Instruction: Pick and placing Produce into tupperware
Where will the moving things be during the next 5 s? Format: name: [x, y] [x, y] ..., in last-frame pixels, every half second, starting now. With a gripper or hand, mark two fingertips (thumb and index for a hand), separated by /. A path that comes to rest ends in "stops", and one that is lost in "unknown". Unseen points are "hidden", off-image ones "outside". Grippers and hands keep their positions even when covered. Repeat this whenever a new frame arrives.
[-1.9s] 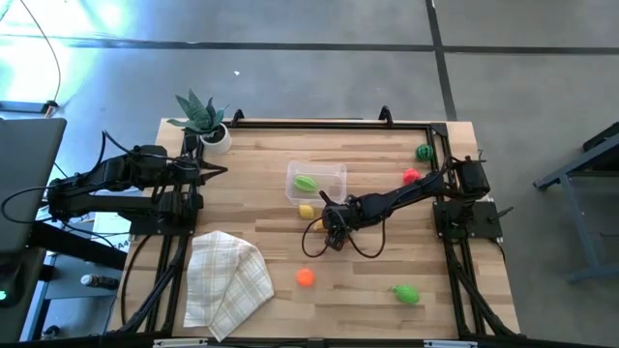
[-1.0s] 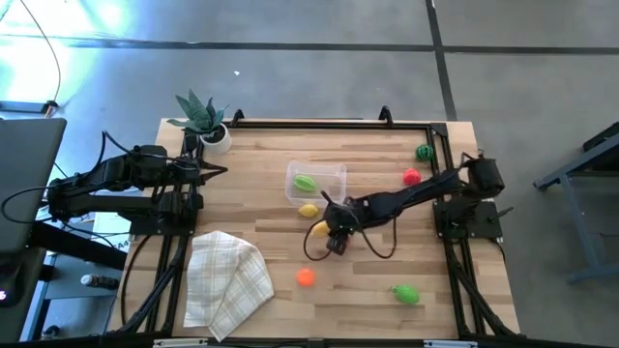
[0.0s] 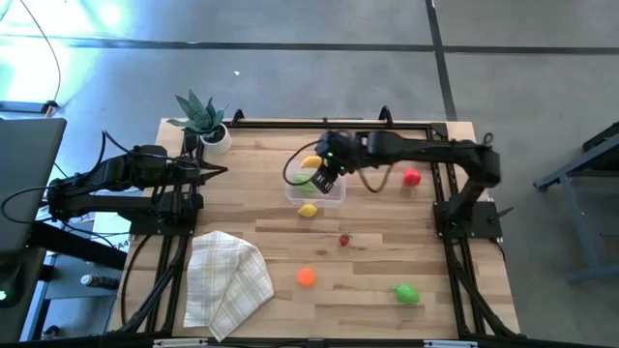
yellow banana: [314, 162] [320, 168] [322, 176] [323, 178] stops
light green ridged gourd: [305, 184] [305, 184] [306, 185] [306, 185] [307, 185] [312, 187] [316, 188] [317, 189] stops
robot's right gripper: [320, 172]/[325, 166] [324, 178]/[330, 174] [327, 184]/[333, 179] [324, 186]/[330, 182] [326, 186]/[332, 181] [326, 186]/[332, 182] [326, 186]/[332, 182] [325, 187]/[333, 182] [325, 184]/[332, 178] [325, 182]/[332, 177] [322, 175]/[330, 170]

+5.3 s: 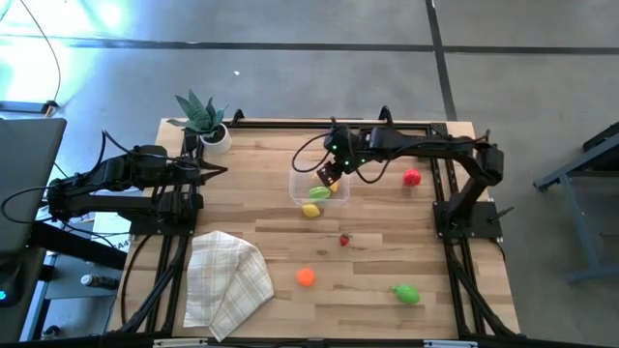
robot's right gripper: [326, 174]/[334, 168] [346, 175]/[356, 171] [370, 158]/[380, 156] [403, 163]/[414, 163] [416, 174]/[425, 176] [421, 160]/[430, 165] [413, 158]/[420, 165] [416, 155]/[422, 164] [417, 153]/[422, 162] stops

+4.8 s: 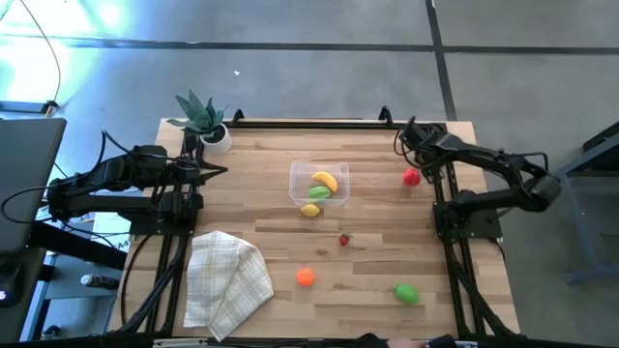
human hand: [422, 346]/[427, 342] [427, 346]/[426, 335] [431, 343]/[428, 333] [427, 339]/[425, 329] stops

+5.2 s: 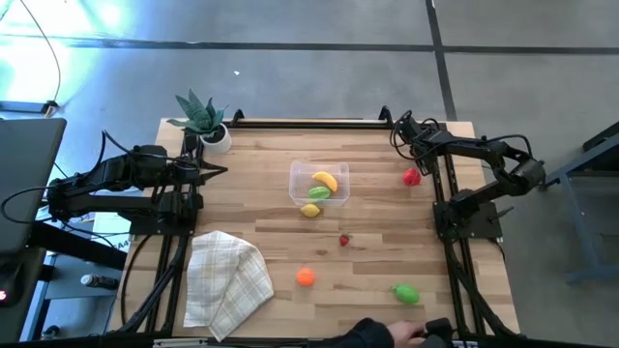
human hand: [425, 340]/[425, 329] [425, 339]/[427, 328] [419, 343]/[419, 330] [405, 346]/[408, 341] outside outside outside outside outside outside outside
robot's right gripper: [415, 143]/[420, 155] [417, 144]/[420, 153] [412, 142]/[417, 151] [401, 145]/[408, 152] [402, 156]/[409, 162] [410, 163]/[419, 169] [406, 156]/[416, 164] [412, 162]/[426, 166] [404, 169]/[421, 176] stops

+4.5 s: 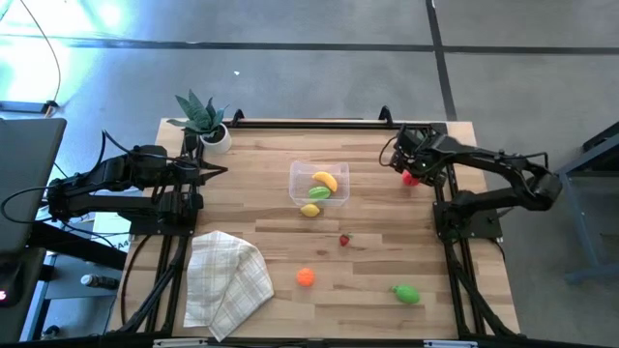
red pomegranate: [411, 178] [411, 178] [411, 178] [410, 178] [410, 178] [410, 178] [410, 178] [410, 177] [409, 175] [408, 173] [395, 152]
robot's right gripper: [402, 173]/[418, 181] [403, 173]/[420, 180] [405, 173]/[422, 180] [405, 174]/[422, 180] [402, 176]/[418, 183] [403, 175]/[419, 182] [402, 174]/[418, 182] [402, 174]/[418, 182] [403, 175]/[416, 181] [401, 173]/[414, 179] [387, 158]/[401, 162]

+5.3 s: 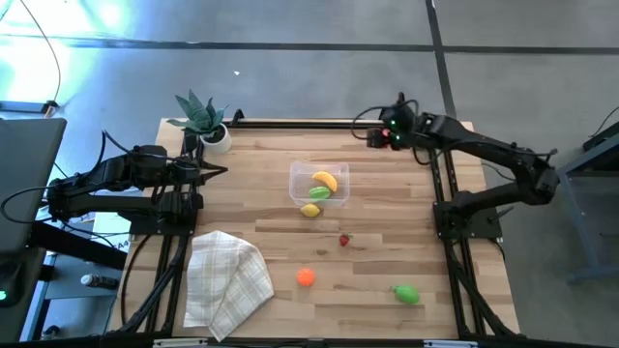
red pomegranate: [385, 138] [346, 152] [310, 169] [308, 176] [306, 180] stops
robot's right gripper: [373, 140]/[387, 141] [337, 152]/[350, 146] [312, 177]/[323, 167] [306, 188]/[315, 178] [304, 189]/[313, 179] [303, 191]/[313, 181] [303, 192]/[312, 181] [303, 193]/[313, 180] [304, 183]/[315, 170] [343, 133]/[358, 120] [393, 134]/[412, 125]

